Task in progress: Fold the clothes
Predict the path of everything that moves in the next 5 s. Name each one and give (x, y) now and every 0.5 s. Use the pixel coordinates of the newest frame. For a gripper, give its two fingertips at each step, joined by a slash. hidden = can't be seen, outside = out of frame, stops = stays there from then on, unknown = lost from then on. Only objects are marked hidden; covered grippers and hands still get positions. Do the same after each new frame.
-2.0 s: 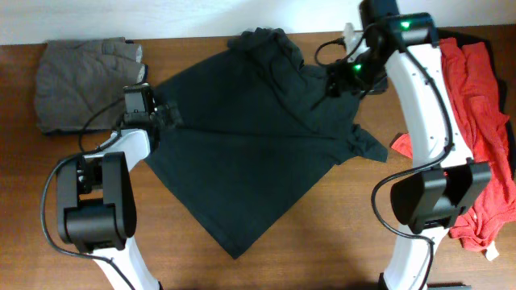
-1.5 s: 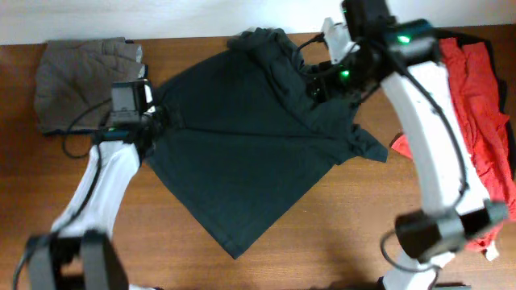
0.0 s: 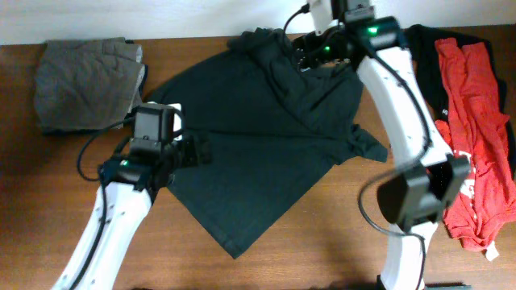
dark green T-shirt: (252, 138) (252, 138) (252, 138) (274, 129) (296, 120) (296, 120) (296, 120) (296, 120) (295, 119) (291, 117) (272, 110)
robot's left gripper: (165, 145)/(205, 140) (177, 146)/(214, 142) (177, 144)/(214, 140) (178, 144)/(215, 140) (190, 148)/(226, 146) (193, 125)/(229, 125) (194, 117)/(226, 117) (216, 117)/(219, 117) (219, 119)/(219, 119) (215, 107)/(215, 107) (170, 90)/(177, 89)
robot's right gripper: (295, 53)/(328, 39) (283, 63)/(303, 55) (295, 59)/(297, 59) (362, 49)/(363, 49) (388, 37)/(401, 40) (382, 37)/(420, 47) (346, 48)/(384, 51) stops

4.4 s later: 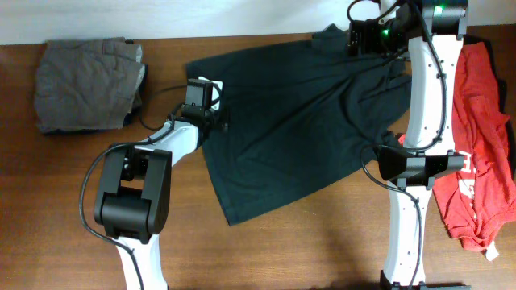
dark green T-shirt: (294, 118) (276, 111) (261, 106) stops
robot's left gripper: (218, 111)/(218, 111) (183, 91)/(185, 91) (156, 87)/(189, 87) (175, 81)/(213, 86) (166, 130)/(206, 124) (175, 171)/(211, 161) (176, 185)/(207, 175) (173, 191)/(198, 183) (179, 188)/(180, 188) (177, 191)/(182, 189) (170, 197)/(194, 190)
robot's right gripper: (346, 48)/(385, 51) (347, 48)/(386, 51) (351, 48)/(391, 51) (382, 23)/(430, 26) (378, 76)/(425, 81) (354, 131)/(385, 136) (341, 152)/(370, 156) (339, 152)/(366, 156) (332, 157)/(359, 160) stops

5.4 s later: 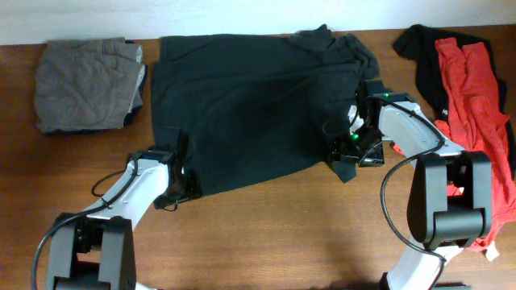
robot's left gripper: (167, 201)/(193, 194) (161, 200)/(187, 194) (171, 197)/(182, 194) (171, 197)/(180, 195) (156, 184)/(175, 182) (155, 188)/(174, 186) (162, 194)/(177, 192) (175, 191)/(175, 191) (176, 193)/(176, 193) (175, 183)/(175, 183) (175, 182)/(175, 182)

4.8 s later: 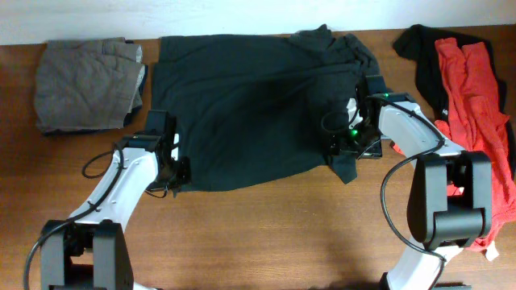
robot's left gripper: (175, 182)/(175, 182) (175, 182)/(175, 182) (169, 182)/(169, 182) (148, 177)/(148, 177) (145, 169)/(145, 169) stops
robot's right gripper: (331, 153)/(357, 155) (345, 167)/(345, 167) (378, 157)/(378, 157) (377, 162)/(379, 162) (344, 157)/(358, 159) (354, 166)/(354, 166) (343, 134)/(343, 134) (290, 155)/(314, 149) (317, 153)/(334, 153) (314, 155)/(326, 154) (319, 154)/(320, 153)

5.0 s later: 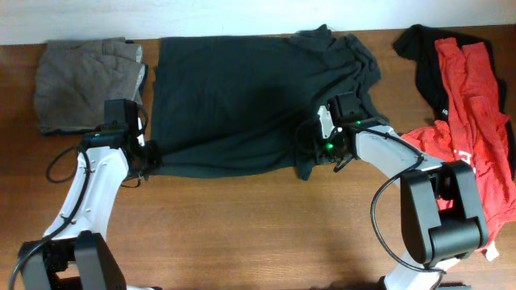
robot's left gripper: (144, 167)/(144, 167) (127, 162)/(127, 162) (115, 165)/(115, 165) (118, 153)/(118, 153) (125, 129)/(125, 129) (128, 119)/(128, 119) (128, 112)/(128, 112) (127, 105)/(127, 105) (140, 108)/(140, 108) (120, 113)/(155, 103) (102, 78)/(142, 71)
robot's right gripper: (319, 154)/(320, 153) (362, 157)/(363, 157) (395, 167)/(396, 168) (379, 141)/(379, 141) (368, 123)/(368, 123) (347, 120)/(347, 120) (348, 116)/(348, 116) (363, 111)/(363, 111) (363, 108)/(363, 108) (354, 108)/(379, 113) (379, 76)/(408, 79)

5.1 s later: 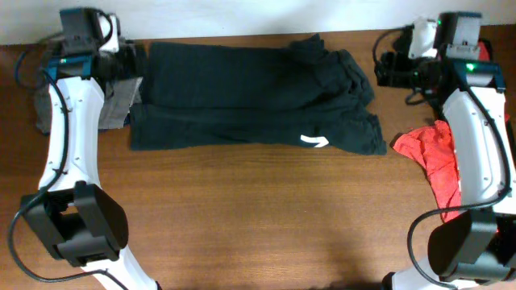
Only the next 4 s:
dark green T-shirt: (254, 97) (254, 97) (254, 97) (254, 97) (255, 99) (258, 107) (259, 123) (260, 127) (260, 127)
robot's left gripper: (104, 64)/(145, 58) (144, 49)/(180, 48) (154, 60)/(187, 59) (163, 72)/(195, 72) (170, 90)/(201, 90) (167, 108)/(199, 108) (162, 128)/(195, 129) (161, 130)/(195, 131) (160, 82)/(194, 82)
robot's right gripper: (374, 65)/(405, 67) (348, 51)/(377, 48) (323, 72)/(345, 69) (314, 78)/(335, 75) (313, 97)/(331, 95) (315, 114)/(334, 113) (320, 138)/(339, 138) (319, 136)/(337, 136) (304, 77)/(322, 75)

